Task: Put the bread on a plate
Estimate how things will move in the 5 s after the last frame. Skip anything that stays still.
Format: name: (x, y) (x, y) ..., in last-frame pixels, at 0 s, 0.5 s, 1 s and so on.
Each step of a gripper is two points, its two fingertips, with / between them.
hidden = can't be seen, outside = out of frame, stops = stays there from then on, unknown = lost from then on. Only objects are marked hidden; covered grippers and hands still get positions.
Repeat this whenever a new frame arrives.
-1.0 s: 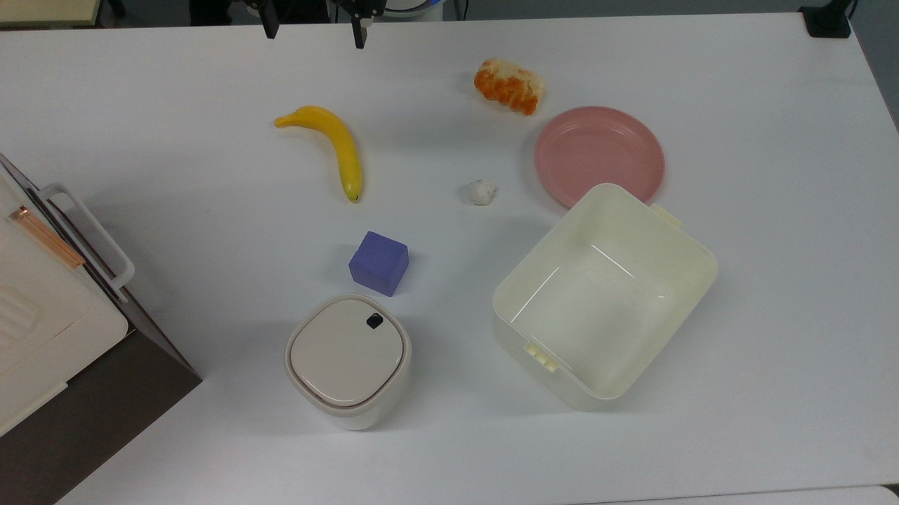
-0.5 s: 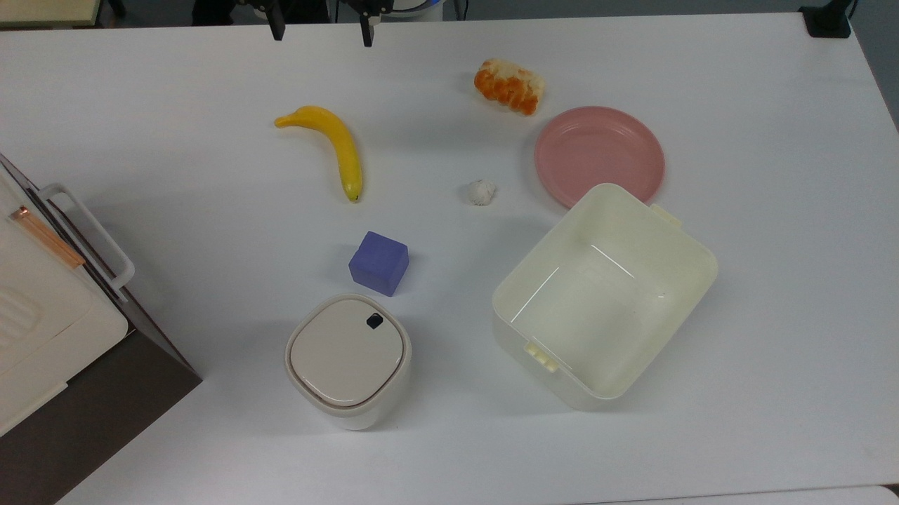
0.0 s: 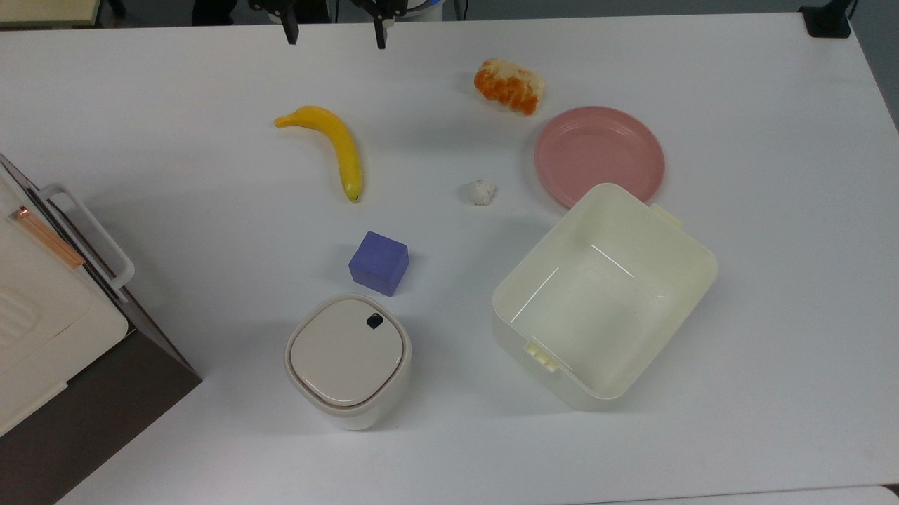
toasted bread roll: (510, 87) (510, 87) (510, 87) (510, 87) (510, 87) (510, 87) (510, 87) (513, 94) (533, 89) (560, 131) (573, 138)
gripper: (295, 41)/(377, 44) (360, 43)/(435, 37) (429, 36)/(475, 11) (456, 47)/(495, 21) (507, 63)/(546, 45) (511, 65)/(547, 46) (492, 84)/(519, 68) (509, 90)/(513, 88) (521, 70)/(526, 68) (554, 126)/(559, 126) (541, 118)/(574, 115)

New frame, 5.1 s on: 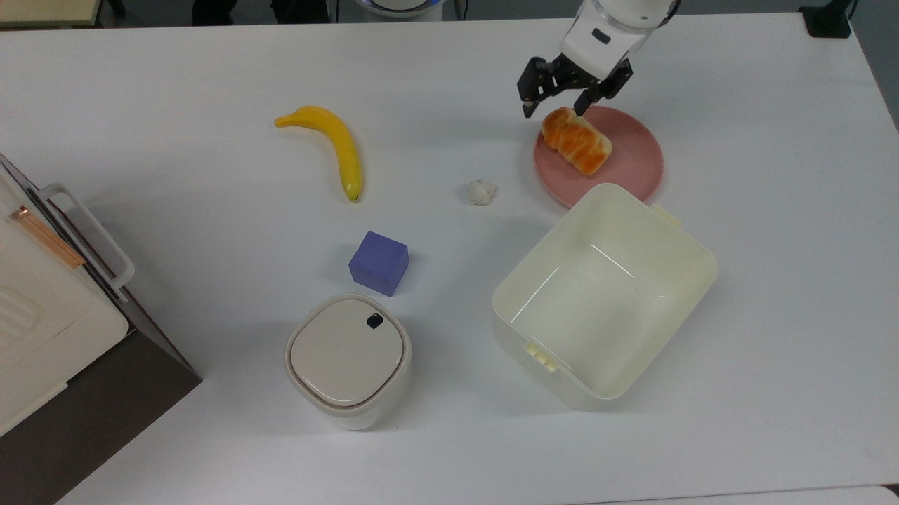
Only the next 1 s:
gripper: (531, 112)/(577, 111) (473, 66)/(540, 71) (347, 35)/(430, 49)

